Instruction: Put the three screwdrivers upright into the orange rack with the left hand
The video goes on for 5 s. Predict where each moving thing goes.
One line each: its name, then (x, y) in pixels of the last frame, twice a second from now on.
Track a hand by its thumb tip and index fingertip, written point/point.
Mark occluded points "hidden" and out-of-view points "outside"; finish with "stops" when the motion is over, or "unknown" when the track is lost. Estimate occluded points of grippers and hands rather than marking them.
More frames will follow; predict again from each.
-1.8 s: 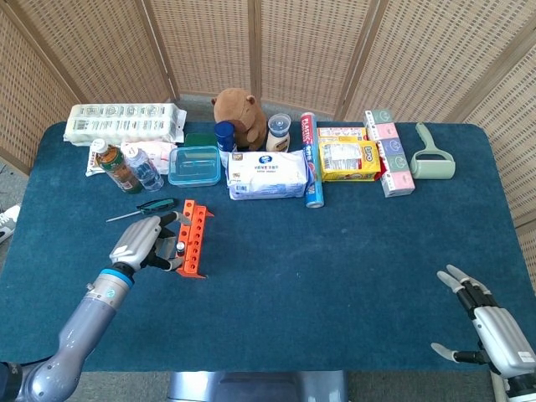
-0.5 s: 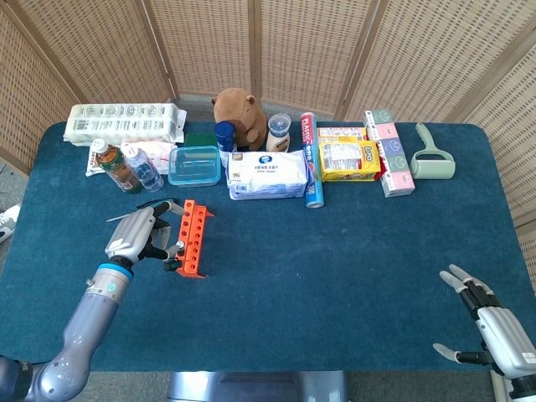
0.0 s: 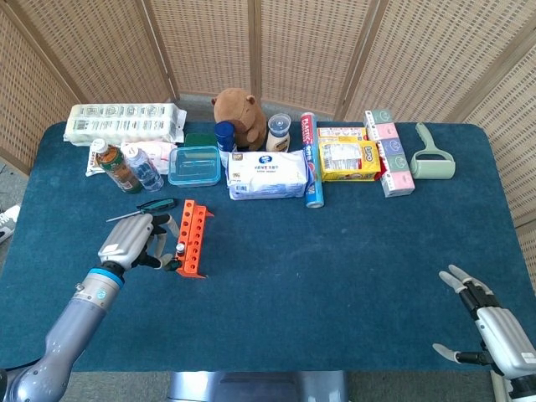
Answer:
left robot hand: (173, 255)/(178, 235) (178, 255)/(179, 249) (185, 255)/(189, 249) (180, 252)/(184, 245) (180, 249)/(185, 241) (194, 244)/(198, 239) (183, 244)/(188, 238) (185, 243)/(189, 237) (190, 247)/(194, 241) (182, 243)/(185, 237) (166, 235)/(167, 219)

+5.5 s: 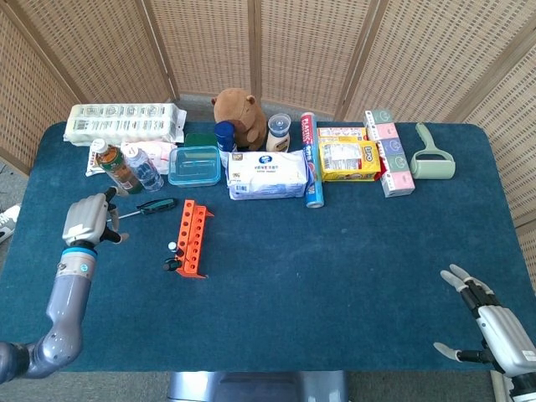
green and black screwdriver: (149, 209) (149, 209) (149, 209) (149, 209) (149, 209) (151, 209) (156, 209) (159, 206) (139, 207) (128, 203) (152, 219)
left robot hand: (128, 235)/(127, 194) (131, 227)/(126, 189) (143, 222)/(139, 187) (155, 220)/(151, 187) (161, 217)/(161, 193) (164, 216)/(165, 197) (168, 215)/(170, 200) (164, 213)/(168, 198) (136, 215)/(142, 197) (121, 213)/(130, 191) (143, 227)/(154, 209)
right robot hand: (434, 343)/(441, 271) (435, 337)/(443, 267) (434, 336)/(443, 266) (437, 333)/(446, 264) (439, 331)/(448, 262) (439, 331)/(449, 262) (438, 332)/(448, 263) (435, 333)/(445, 264) (432, 336)/(440, 266) stops

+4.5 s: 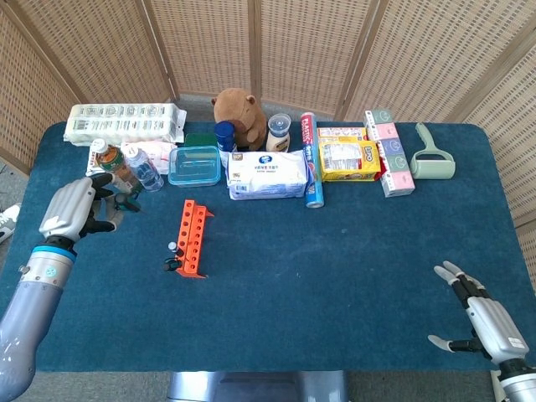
green and black screwdriver: (128, 203) (152, 219) (165, 234) (167, 239) (164, 233) stops
left robot hand: (121, 213)/(130, 191) (143, 227)/(154, 209) (156, 240)/(167, 222) (158, 245)/(170, 227) (155, 240)/(166, 222) stops

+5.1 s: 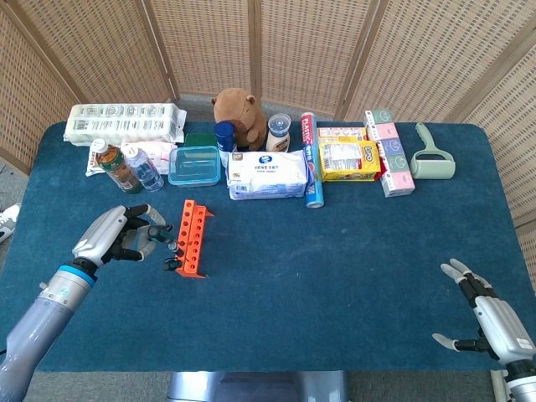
green and black screwdriver: (163, 236) (160, 231) (161, 231) (164, 233) (168, 234) (173, 234) (172, 235) (171, 237) (174, 238) stops
left robot hand: (155, 241)/(165, 225) (152, 238)/(161, 221) (152, 236)/(161, 220) (155, 238)/(164, 222) (159, 239)/(169, 223) (163, 239)/(173, 223) (162, 240)/(172, 224) (162, 241)/(171, 226) (163, 246)/(172, 222) (154, 255)/(162, 215) (94, 282)/(96, 220)
right robot hand: (432, 335)/(441, 265) (432, 335)/(441, 265) (432, 335)/(439, 265) (432, 335)/(439, 265) (432, 335)/(440, 265) (433, 334)/(441, 265) (433, 334)/(441, 265) (433, 334)/(441, 265) (433, 335)/(441, 265) (432, 335)/(439, 266) (426, 337)/(429, 268)

